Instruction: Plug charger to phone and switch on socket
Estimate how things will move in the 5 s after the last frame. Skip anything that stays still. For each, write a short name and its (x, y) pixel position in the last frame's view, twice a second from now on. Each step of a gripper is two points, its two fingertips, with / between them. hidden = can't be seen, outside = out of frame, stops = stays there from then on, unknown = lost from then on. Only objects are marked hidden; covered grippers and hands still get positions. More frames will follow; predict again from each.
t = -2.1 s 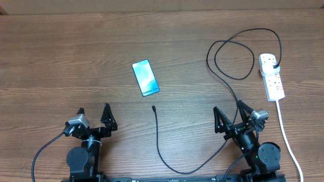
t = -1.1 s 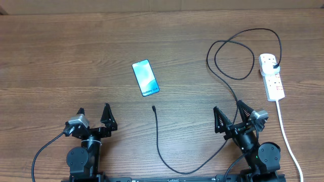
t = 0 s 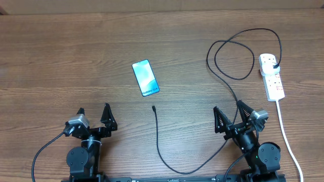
robot's left gripper: (83, 109)/(107, 104) (83, 109)/(107, 104) (83, 109)/(107, 104) (83, 109)/(107, 104) (90, 108)/(112, 105) (99, 97)/(125, 98) (144, 66)/(172, 70) (153, 73)/(178, 76) (146, 80)/(169, 76) (137, 74)/(159, 68) (136, 81)/(157, 76)

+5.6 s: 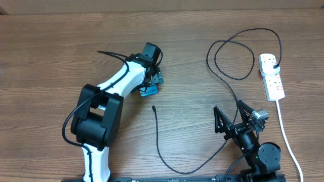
blue-screen smartphone: (145, 78) (144, 78) (144, 78) (144, 78) (148, 72) (160, 77) (155, 83) (148, 84) (148, 84) (155, 78) (162, 77)
robot's left gripper: (135, 85)/(155, 79) (134, 86)/(154, 82) (136, 84)/(153, 81) (136, 84)/(153, 82) (140, 79)/(156, 76) (154, 81)/(171, 79) (151, 89)/(167, 82) (145, 92)/(160, 82) (145, 91)/(160, 81) (152, 84)/(167, 74) (159, 82)/(173, 72)
robot's right gripper: (217, 107)/(238, 102) (217, 107)/(238, 102) (217, 107)/(238, 102) (217, 107)/(238, 102) (217, 107)/(238, 102) (217, 107)/(238, 102) (217, 107)/(238, 102) (217, 107)/(238, 102) (217, 107)/(238, 102) (205, 121)/(209, 117) (205, 122)/(205, 121)

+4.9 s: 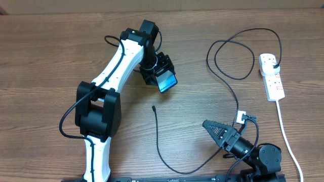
blue-screen smartphone: (162, 77) (162, 76) (161, 74) (161, 73) (161, 73) (163, 74) (164, 75) (167, 77) (181, 65) (174, 57) (158, 54)
robot's left gripper: (159, 82)/(173, 72) (159, 81)/(173, 71) (158, 79)/(172, 68) (158, 78)/(171, 67) (157, 78)/(170, 67) (158, 78)/(171, 66) (158, 78)/(171, 67) (155, 76)/(175, 63) (139, 70)/(162, 60) (147, 77)/(156, 69) (155, 67)/(152, 57)
robot's right gripper: (205, 122)/(204, 122) (197, 97)/(206, 102) (178, 87)/(191, 93) (167, 77)/(181, 83) (165, 71)/(176, 77) (169, 75)/(174, 78) (170, 76)/(172, 77) (172, 77)/(172, 77) (193, 68)/(193, 68) (181, 57)/(181, 57) (170, 57)/(170, 57)

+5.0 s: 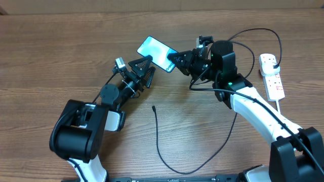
blue-screen smartphone: (158, 54) (154, 61) (153, 59) (152, 58) (150, 59) (146, 65) (152, 57) (156, 48) (158, 54) (158, 53) (157, 50)
robot's left gripper: (155, 67)/(152, 57) (159, 56)/(155, 46) (159, 55)/(155, 48) (159, 55)/(158, 53) (159, 54)/(159, 54) (151, 62)/(151, 62) (159, 53)/(159, 53) (160, 43)/(160, 43) (162, 54)/(162, 54) (162, 54)/(162, 54) (161, 46)/(161, 46)
robot's right gripper: (170, 57)/(170, 57) (165, 63)/(165, 63) (165, 61)/(165, 61) (165, 60)/(165, 60) (165, 55)/(171, 62) (190, 66)/(200, 74) (197, 91)/(216, 99) (202, 96)/(222, 104) stops

